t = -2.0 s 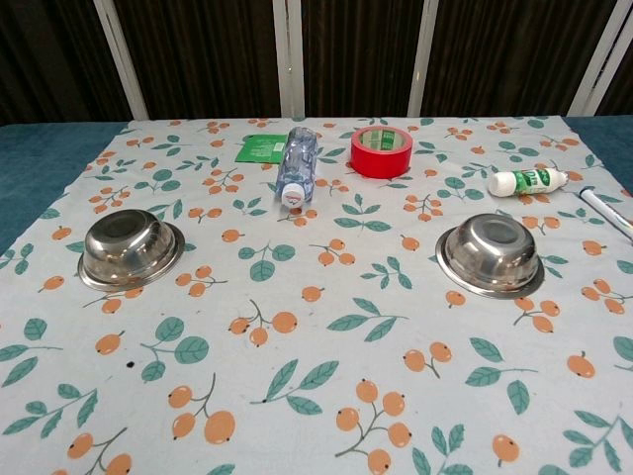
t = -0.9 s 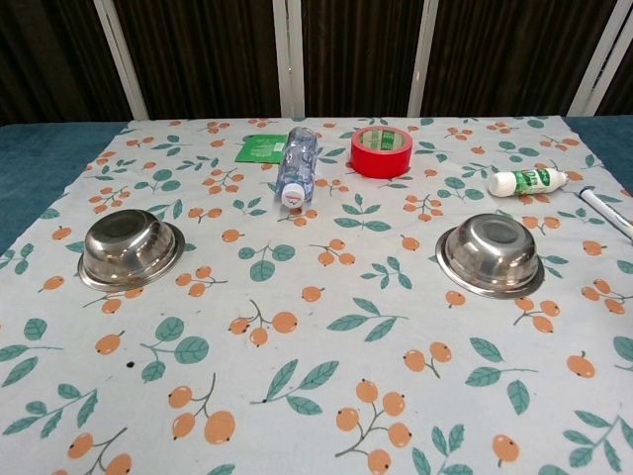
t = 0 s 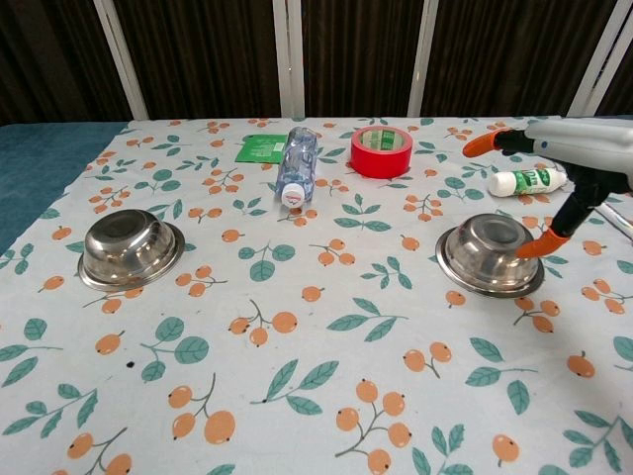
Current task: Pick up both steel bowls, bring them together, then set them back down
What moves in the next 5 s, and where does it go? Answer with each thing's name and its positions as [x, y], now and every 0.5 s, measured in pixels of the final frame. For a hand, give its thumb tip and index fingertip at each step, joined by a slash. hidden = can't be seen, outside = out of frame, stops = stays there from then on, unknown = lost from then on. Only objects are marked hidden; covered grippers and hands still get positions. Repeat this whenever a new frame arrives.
steel bowl: [131, 249] [131, 249] [131, 249] [131, 249] [131, 249] [131, 249] [131, 249] [131, 249] [131, 249] [131, 251] [133, 230]
steel bowl: [491, 255] [491, 255] [490, 259] [490, 262] [491, 247] [509, 203] [555, 152] [580, 125] [589, 119] [597, 115] [602, 100]
left robot hand: outside outside outside outside outside outside [15, 234]/[69, 147] [53, 254]/[102, 175] [108, 274]/[148, 199] [134, 282]/[170, 213] [142, 262]/[173, 199]
right robot hand: [518, 253]/[465, 152] [510, 273]/[462, 187] [498, 291]/[452, 213] [493, 298]/[451, 224] [496, 283]/[453, 213] [516, 242]/[469, 166] [561, 193]/[513, 112] [588, 166]/[538, 84] [598, 161]/[549, 80] [605, 157]/[559, 75] [609, 141]/[566, 59]

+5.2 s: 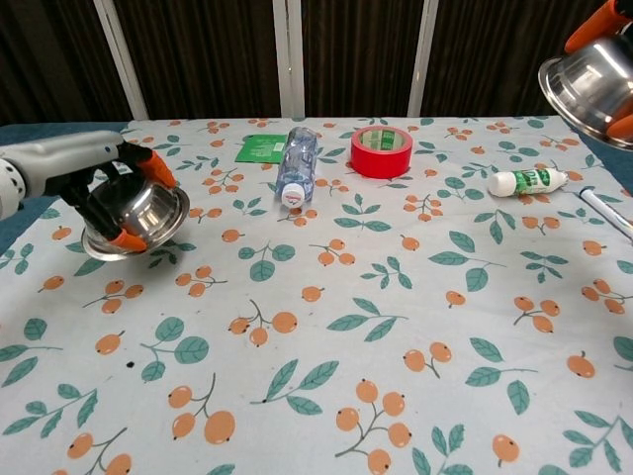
steel bowl: [135, 216] [142, 106] [177, 52] [225, 60] [231, 64] [194, 56] [219, 65] [228, 61] [224, 66] [249, 79] [175, 42]
steel bowl: [602, 91] [545, 44] [447, 28] [390, 58] [358, 71] [369, 60] [350, 61] [331, 64] [334, 67] [325, 73] [411, 42]
left robot hand: [144, 247]/[173, 185] [147, 130]/[159, 57] [192, 70]/[178, 0] [243, 85]/[230, 0] [250, 95]/[239, 0] [213, 85]/[200, 0] [239, 96]/[224, 0] [251, 91]/[233, 0] [244, 100]/[236, 1] [270, 118]/[264, 1] [197, 73]/[186, 0]
right robot hand: [609, 133]/[567, 49] [542, 65]/[515, 2] [445, 14]/[449, 0] [385, 59]/[391, 1] [350, 73]/[359, 2] [356, 49]/[371, 0] [332, 43]/[358, 7] [314, 54]/[346, 8] [318, 59]/[346, 11] [308, 60]/[334, 11] [394, 45]/[408, 1]

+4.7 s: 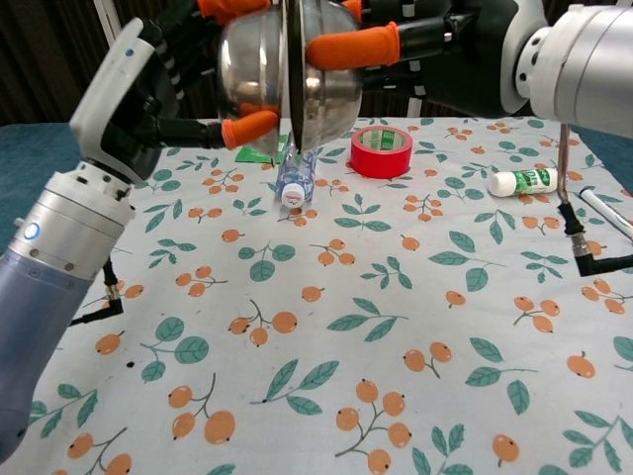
steel bowl: [253, 80] [132, 48] [45, 138] [49, 193] [131, 214] [191, 222] [215, 228] [222, 232] stops
steel bowl: [325, 71] [445, 45] [473, 105] [486, 156] [491, 183] [497, 193] [486, 210] [484, 224] [488, 228] stops
left robot hand: [276, 119]/[268, 1] [151, 76]/[144, 17] [52, 166]/[72, 105] [59, 218]/[84, 160] [145, 236]/[163, 181] [204, 245]/[220, 189] [243, 250]/[260, 182] [258, 227]/[276, 144] outside outside outside
right robot hand: [309, 53]/[334, 6] [431, 57]/[435, 11] [476, 136]/[443, 68] [495, 192]/[449, 121] [499, 216]/[456, 151] [505, 224]/[464, 162] [504, 232]/[458, 167] [494, 219]/[448, 137] [576, 190]/[555, 90] outside outside

